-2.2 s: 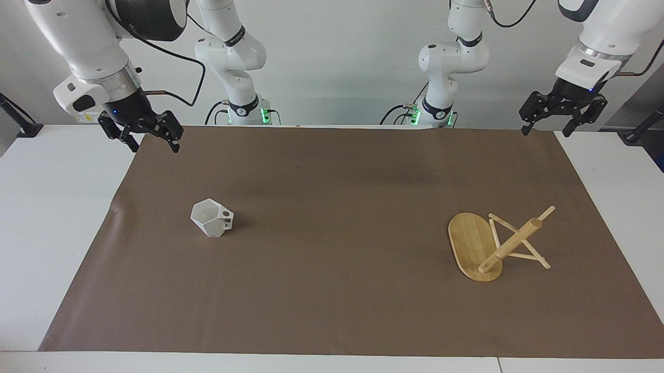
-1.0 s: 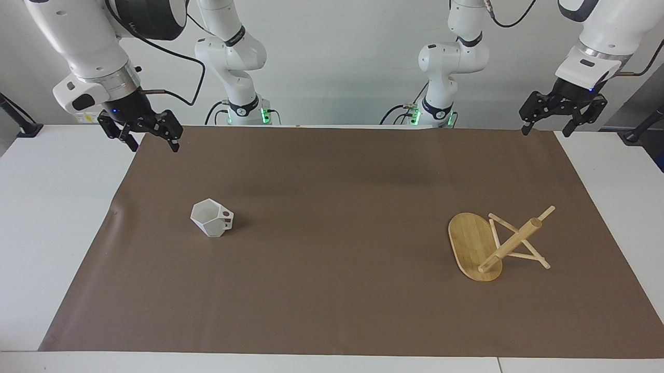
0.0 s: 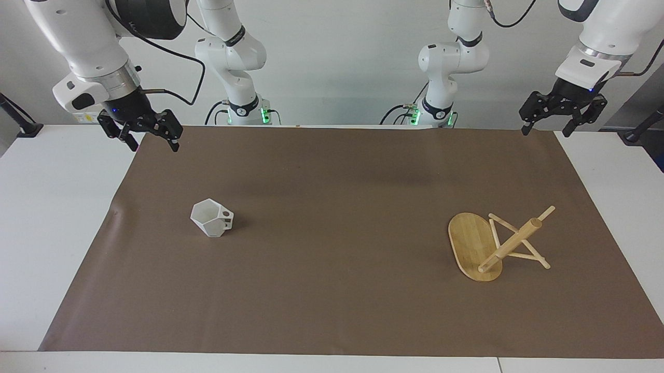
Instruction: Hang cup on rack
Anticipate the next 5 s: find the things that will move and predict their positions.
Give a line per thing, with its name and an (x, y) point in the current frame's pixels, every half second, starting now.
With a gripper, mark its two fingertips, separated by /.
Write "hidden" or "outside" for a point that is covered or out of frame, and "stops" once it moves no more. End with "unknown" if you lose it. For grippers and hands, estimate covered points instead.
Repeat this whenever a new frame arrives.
robot's right gripper: (137, 149)/(175, 149) (137, 148)/(175, 149) (137, 148)/(175, 149) (137, 148)/(175, 149) (132, 148)/(170, 149) (133, 148)/(171, 149) (142, 174)/(179, 173) (165, 206)/(197, 205) (173, 215)/(203, 215) stops

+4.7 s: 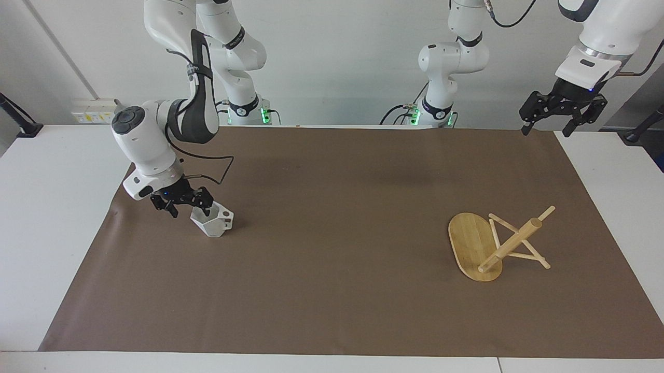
white faceted cup: (212, 218) (212, 218) (212, 218) (211, 218) (211, 218) (217, 213) (285, 197) (359, 164) (395, 140) (399, 126) (398, 121)
robot's left gripper: (527, 132)/(565, 134) (527, 132)/(565, 134) (527, 132)/(565, 134) (527, 132)/(565, 134) (527, 132)/(565, 134) (522, 133)/(560, 134) (518, 132)/(554, 133) (503, 133)/(526, 130) (489, 131)/(496, 117) (485, 147)/(475, 126) (478, 158)/(464, 133)
robot's right gripper: (177, 216)/(207, 214) (179, 216)/(208, 214) (186, 217)/(203, 216) (189, 218)/(198, 218) (193, 218)/(194, 218) (198, 214)/(199, 214) (264, 199)/(265, 199) (345, 173)/(346, 172) (376, 150)/(377, 149) (379, 134)/(380, 133) (377, 134)/(378, 133)

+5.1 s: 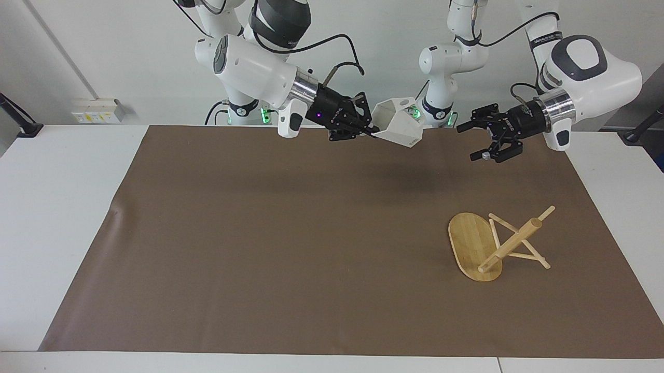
white faceted cup: (397, 121) (400, 123) (402, 122) (403, 122) (404, 122) (405, 122) (405, 122) (405, 122) (405, 123) (411, 130) (417, 152)
robot's left gripper: (472, 157)/(459, 131) (441, 151)/(431, 124) (435, 149)/(425, 122) (422, 149)/(413, 121) (422, 147)/(412, 120) (417, 144)/(410, 124) (417, 144)/(411, 125) (418, 145)/(411, 125) (418, 145)/(412, 126) (422, 148)/(415, 129) (442, 168)/(431, 147)
robot's right gripper: (377, 134)/(378, 133) (379, 136)/(380, 135) (380, 135)/(381, 134) (383, 135)/(384, 133) (383, 135)/(384, 134) (383, 135)/(384, 134) (383, 135)/(385, 133) (378, 142)/(389, 131) (371, 146)/(392, 124) (337, 166)/(363, 143) (231, 195)/(266, 186)

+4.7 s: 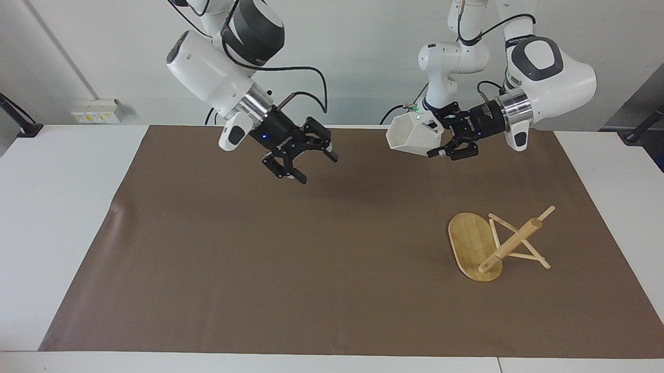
white faceted cup: (414, 134) (418, 162) (423, 190) (438, 206) (452, 212) (464, 218) (472, 221) (477, 224) (485, 226) (489, 227) (492, 228)
robot's left gripper: (429, 154)/(421, 133) (447, 177)/(433, 156) (439, 195)/(421, 177) (456, 206)/(435, 191) (464, 209)/(442, 197) (473, 214)/(451, 203) (481, 217)/(459, 207) (483, 219)/(462, 210) (490, 220)/(468, 212) (494, 222)/(472, 214) (495, 222)/(473, 214)
robot's right gripper: (306, 181)/(335, 161) (196, 191)/(233, 187) (134, 179)/(170, 182) (143, 173)/(180, 175) (139, 154)/(177, 156) (137, 147)/(175, 148) stops

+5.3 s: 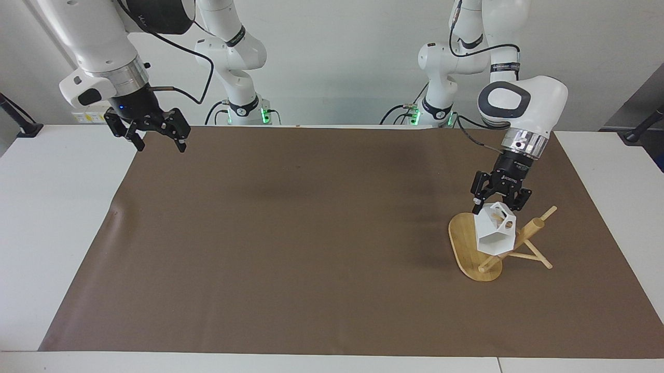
robot's left gripper: (499, 223)/(478, 215) (502, 222)/(477, 213) (507, 222)/(477, 211) (513, 215)/(480, 201) (528, 193)/(494, 175) (539, 177)/(510, 155) (537, 169)/(528, 151) (524, 159)/(538, 147) (517, 148)/(547, 143) (504, 140)/(539, 140) (503, 137)/(538, 137)

